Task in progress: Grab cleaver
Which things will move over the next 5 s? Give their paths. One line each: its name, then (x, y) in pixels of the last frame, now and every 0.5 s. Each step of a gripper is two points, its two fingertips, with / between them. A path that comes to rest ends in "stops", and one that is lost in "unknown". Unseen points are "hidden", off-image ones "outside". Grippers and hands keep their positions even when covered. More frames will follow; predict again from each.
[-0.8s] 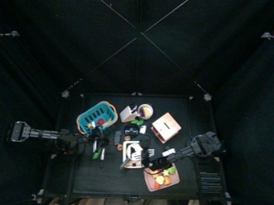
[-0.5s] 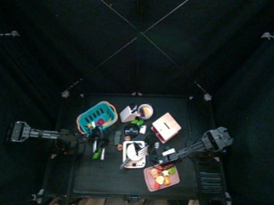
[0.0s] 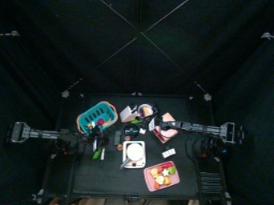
robot's right gripper: (137, 123)/(142, 119) (140, 111)/(144, 108) (140, 119)/(144, 117) (145, 115)/(151, 114) (145, 117)/(152, 115) (143, 114)/(150, 109) (137, 115)/(142, 108) (133, 112)/(138, 106) (133, 114)/(137, 107) (132, 114)/(136, 108) (133, 113)/(135, 110)

